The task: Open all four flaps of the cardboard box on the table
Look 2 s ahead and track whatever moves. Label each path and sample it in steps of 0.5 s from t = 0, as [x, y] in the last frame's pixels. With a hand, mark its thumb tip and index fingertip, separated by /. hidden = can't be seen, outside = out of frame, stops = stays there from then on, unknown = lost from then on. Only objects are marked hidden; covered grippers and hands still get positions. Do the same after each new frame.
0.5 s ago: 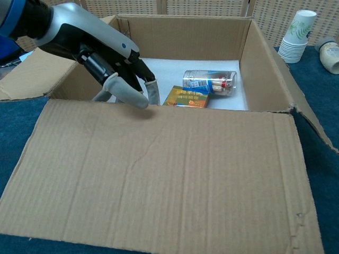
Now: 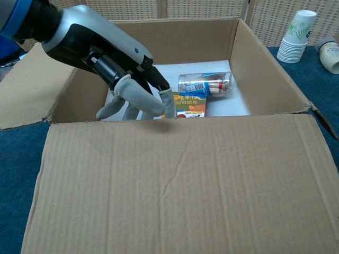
five-fingered robot hand: [161, 111]/[171, 120] [151, 61]/[165, 69] [58, 7]/[66, 0] outside outside

